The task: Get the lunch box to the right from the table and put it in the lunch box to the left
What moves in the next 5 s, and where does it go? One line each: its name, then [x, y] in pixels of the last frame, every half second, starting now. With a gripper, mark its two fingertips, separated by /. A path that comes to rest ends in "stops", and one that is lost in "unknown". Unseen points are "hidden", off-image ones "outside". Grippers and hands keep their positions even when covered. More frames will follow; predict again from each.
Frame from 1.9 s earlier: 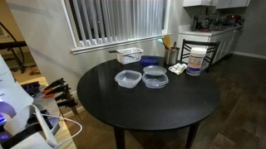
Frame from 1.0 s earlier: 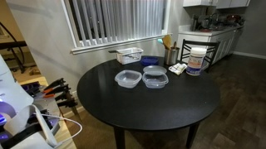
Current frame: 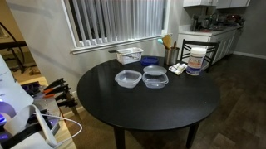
gripper: outside outside [106, 12]/[98, 13] [122, 28]/[113, 28] [122, 32]/[113, 31] [123, 34]/[114, 33] [137, 54]/[128, 52] [147, 66]/[137, 64] [159, 69]/[149, 67] [167, 69]/[158, 64] [162, 74]/[156, 67]

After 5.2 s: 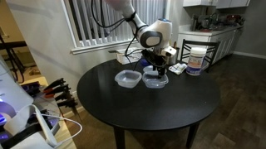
clear plastic lunch box: [155, 80] [155, 80] [155, 80] [155, 80] [155, 80] [155, 80] [155, 80] [156, 79] [157, 74] [157, 66] [144, 65]
gripper: [159, 78]/[155, 71] [158, 84]/[154, 77] [159, 77]/[154, 71] [160, 81]/[156, 74] [159, 84]/[155, 77] [161, 88]/[156, 81] [161, 89]/[158, 84] [161, 85]/[161, 84] [165, 78]/[165, 77] [166, 65]/[165, 64] [150, 64]/[149, 64]

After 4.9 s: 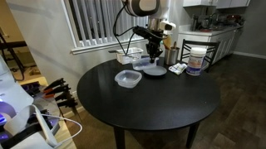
clear plastic lunch box: [145, 64] [134, 70] [127, 71] [126, 71] [128, 74] [128, 74] [128, 74] [128, 72] [126, 69] [126, 69] [126, 74]
gripper: [152, 63]/[151, 63] [140, 70]/[140, 70] [132, 72]/[131, 71] [130, 72]/[130, 72] [132, 73]/[131, 69] [131, 74]/[130, 67] [127, 76]/[126, 71] [126, 75]/[126, 73] [126, 70]/[126, 70] [125, 71]/[125, 69] [126, 74]/[126, 68]

